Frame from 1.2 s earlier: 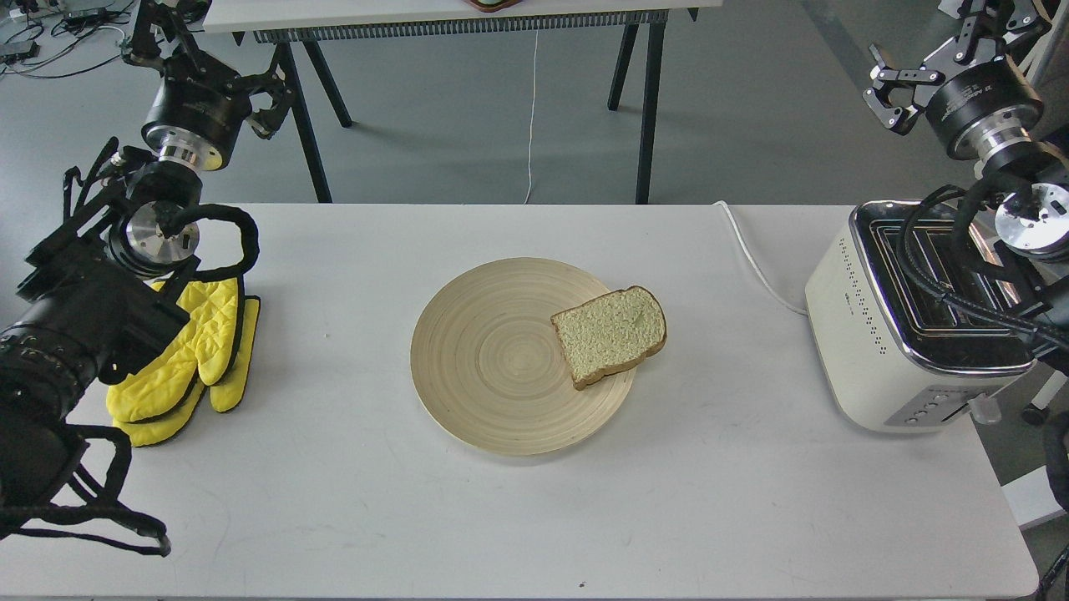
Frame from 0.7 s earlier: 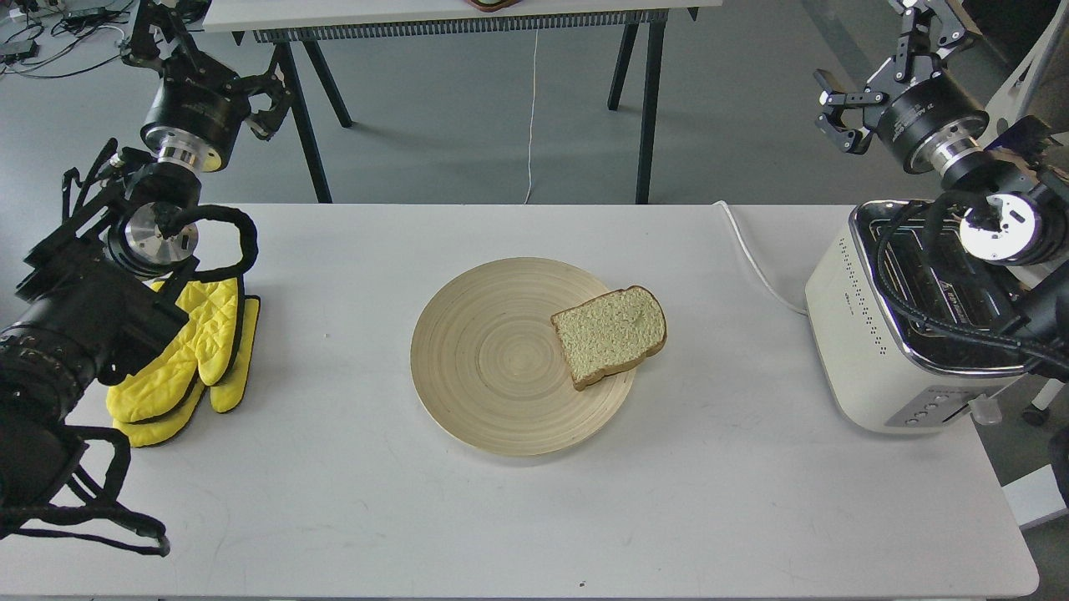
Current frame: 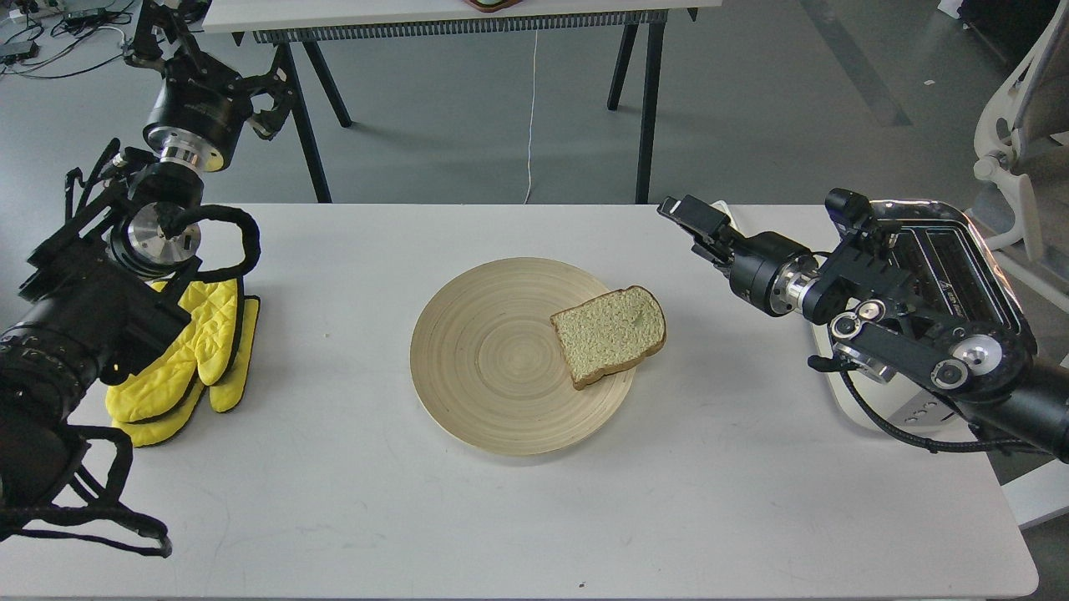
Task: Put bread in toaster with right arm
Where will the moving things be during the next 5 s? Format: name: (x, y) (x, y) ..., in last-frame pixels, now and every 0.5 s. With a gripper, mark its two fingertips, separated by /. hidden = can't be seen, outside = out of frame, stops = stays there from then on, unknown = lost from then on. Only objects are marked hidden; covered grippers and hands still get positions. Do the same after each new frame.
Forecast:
slice of bread: (610, 336) (610, 336) (610, 336) (637, 302) (675, 255) (792, 212) (962, 207) (979, 239) (966, 241) (967, 254) (949, 261)
robot's right gripper: (672, 200)/(701, 235) (668, 286)/(702, 306) (656, 307)/(670, 316) (662, 308)/(663, 309) (674, 271)/(674, 271) (861, 135)/(861, 135) outside (1045, 194)/(1045, 194) (1041, 195)/(1041, 195) (1033, 210)/(1048, 215) (939, 136)/(1000, 163)

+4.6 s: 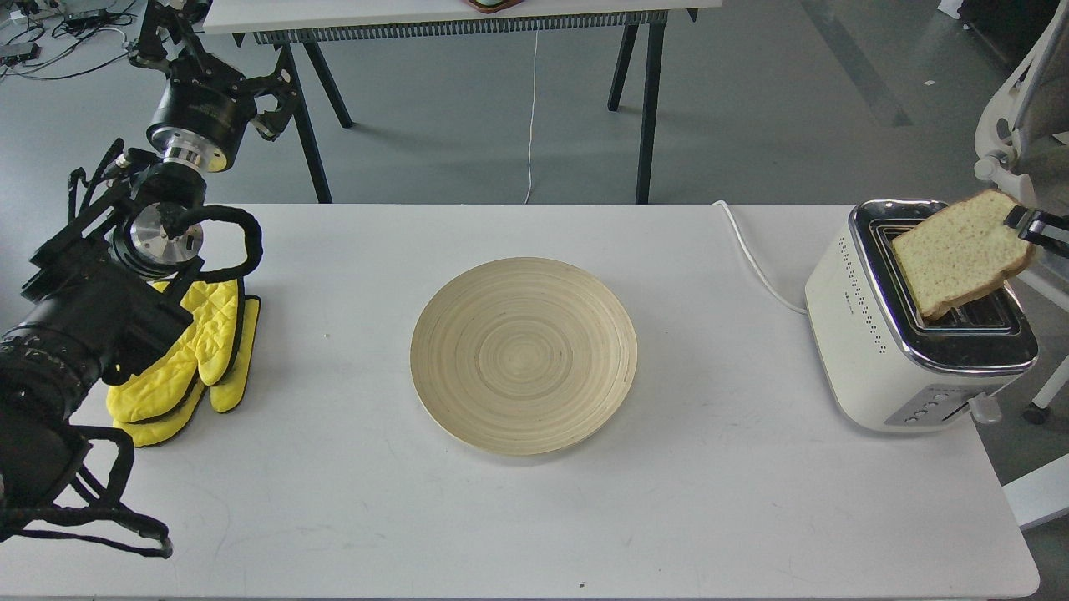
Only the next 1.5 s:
slice of bread: (960, 254) (947, 262) (934, 270) (927, 274)
robot's right gripper: (1017, 210)/(1040, 217) (934, 109)/(991, 141) outside/(888, 3) outside/(847, 31)

